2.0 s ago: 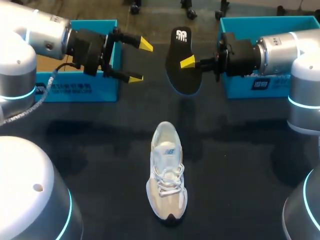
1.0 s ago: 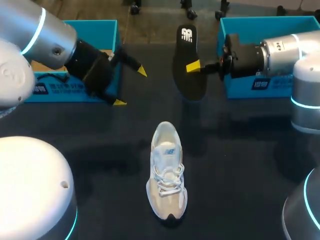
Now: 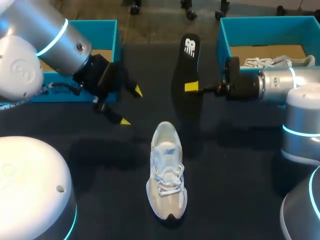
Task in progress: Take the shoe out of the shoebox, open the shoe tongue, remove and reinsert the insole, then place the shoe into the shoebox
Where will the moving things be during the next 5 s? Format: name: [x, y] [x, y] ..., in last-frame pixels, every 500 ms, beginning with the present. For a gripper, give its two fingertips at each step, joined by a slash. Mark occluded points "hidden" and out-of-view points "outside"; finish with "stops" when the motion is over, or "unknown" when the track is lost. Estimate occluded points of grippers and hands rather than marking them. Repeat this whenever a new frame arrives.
black insole: [187, 80] [183, 87] [175, 93] [170, 96] [169, 96] [168, 98] [168, 102] [168, 106] [168, 115] [167, 125] [166, 129]
robot's left gripper: [139, 98]/[128, 122] [139, 105]/[130, 129] [140, 118]/[133, 141] [142, 123]/[135, 146] [144, 130]/[138, 153] stops
robot's right gripper: [185, 88]/[185, 88] [178, 99]/[178, 99] [170, 103]/[170, 103] [167, 107]/[167, 107] [167, 108]/[167, 108] [164, 110]/[164, 110] [163, 115]/[163, 115] [165, 117]/[165, 117] [165, 126]/[165, 126] [165, 138]/[165, 138] [165, 142]/[165, 142]

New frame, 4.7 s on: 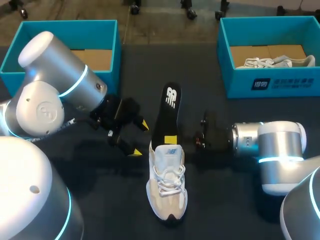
black insole: [166, 129] [165, 128] [164, 128] [163, 127] [164, 128] [164, 132] [164, 140] [165, 143] [165, 148] [165, 154] [166, 158]
robot's right gripper: [165, 141]/[165, 141] [164, 142]/[164, 141] [164, 142]/[164, 141] [160, 137]/[159, 135] [160, 128]/[160, 126] [158, 131]/[158, 131] [161, 143]/[161, 143] [159, 133]/[159, 131] [159, 131]/[159, 131] [161, 144]/[161, 144] [159, 133]/[160, 132]

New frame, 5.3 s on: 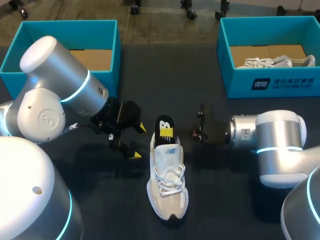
black insole: [166, 160] [166, 163] [166, 166] [166, 173] stops
robot's left gripper: [143, 134]/[139, 156] [143, 134]/[139, 156] [143, 134]/[139, 156] [143, 134]/[139, 156] [143, 134]/[139, 156] [142, 132]/[138, 155] [137, 127]/[133, 149] [128, 122]/[122, 144] [121, 114]/[110, 133] [115, 103]/[100, 122] [100, 86]/[80, 101]
robot's right gripper: [160, 133]/[160, 133] [159, 145]/[159, 145] [158, 134]/[159, 134] [159, 144]/[159, 144] [157, 138]/[159, 137] [160, 129]/[162, 128] [171, 113]/[173, 114] [173, 106]/[176, 108] [174, 101]/[174, 101] [166, 103]/[166, 103] [156, 112]/[156, 112]

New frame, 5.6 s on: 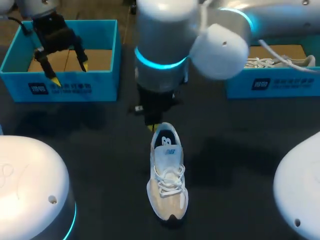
robot's right gripper: [151, 127]/[151, 127] [153, 135]/[153, 135] [159, 133]/[159, 133] [165, 140]/[165, 140] [170, 146]/[170, 146] [169, 146]/[169, 146] [174, 149]/[174, 149] [173, 147]/[173, 147] [172, 148]/[172, 148] [173, 148]/[173, 148] [178, 155]/[178, 155]

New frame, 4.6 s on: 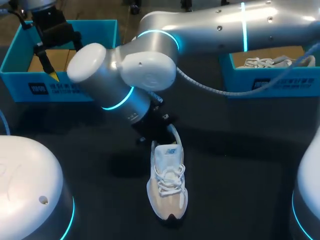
robot's right gripper: [174, 148]/[174, 148] [177, 156]/[177, 156] [172, 152]/[172, 152] [173, 149]/[173, 149] [171, 153]/[171, 153] [168, 146]/[168, 146] [161, 152]/[175, 150] [152, 158]/[180, 154] [148, 166]/[178, 163] [158, 163]/[171, 161] [162, 156]/[173, 155]

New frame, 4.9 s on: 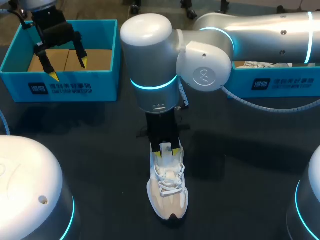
white sneaker: [167, 172] [167, 172] [167, 172] [167, 172] [167, 172] [167, 172] [167, 172] [167, 172] [173, 155] [194, 124] [205, 104]
black insole: hidden hidden [167, 175] [167, 175] [167, 175] [167, 175] [167, 175] [167, 175] [173, 158] [194, 127] [205, 107]
robot's right gripper: [161, 157]/[172, 155] [162, 152]/[173, 150] [164, 143]/[176, 137] [165, 133]/[182, 113] [168, 132]/[172, 109] [170, 135]/[169, 113] [166, 141]/[165, 119] [166, 137]/[166, 125] [170, 122]/[170, 119] [194, 84]/[194, 81] [205, 67]/[205, 64]

